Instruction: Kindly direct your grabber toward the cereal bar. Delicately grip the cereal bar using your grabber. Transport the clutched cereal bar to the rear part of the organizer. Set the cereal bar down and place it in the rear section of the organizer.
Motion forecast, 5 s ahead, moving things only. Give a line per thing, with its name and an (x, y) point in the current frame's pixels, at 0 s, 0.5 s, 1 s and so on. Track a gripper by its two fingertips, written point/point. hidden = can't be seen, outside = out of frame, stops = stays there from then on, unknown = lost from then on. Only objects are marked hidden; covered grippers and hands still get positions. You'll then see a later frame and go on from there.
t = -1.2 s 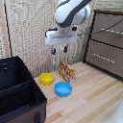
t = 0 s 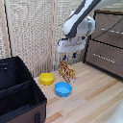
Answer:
granola bar box: (67, 72) (67, 72) (67, 72) (68, 72) (69, 71) (71, 61) (72, 48) (69, 37) (64, 29) (57, 31) (47, 32)
gripper: (75, 57)/(66, 59) (74, 61)/(65, 63) (75, 66)/(66, 67) (74, 71)/(67, 72) (71, 71)/(69, 71) (74, 59)/(71, 59) (74, 47)/(71, 47) (70, 36)/(67, 36) (67, 27)/(64, 26) (59, 31)/(55, 30) (50, 30)/(46, 29)

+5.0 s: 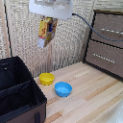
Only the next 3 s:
granola bar box: (47, 32) (39, 33) (29, 31) (19, 29) (10, 31) (8, 47) (5, 63)
gripper: (50, 30)/(46, 29) (42, 32)/(38, 30) (33, 36)/(30, 34) (21, 26)/(17, 24) (6, 26)/(3, 24) outside outside

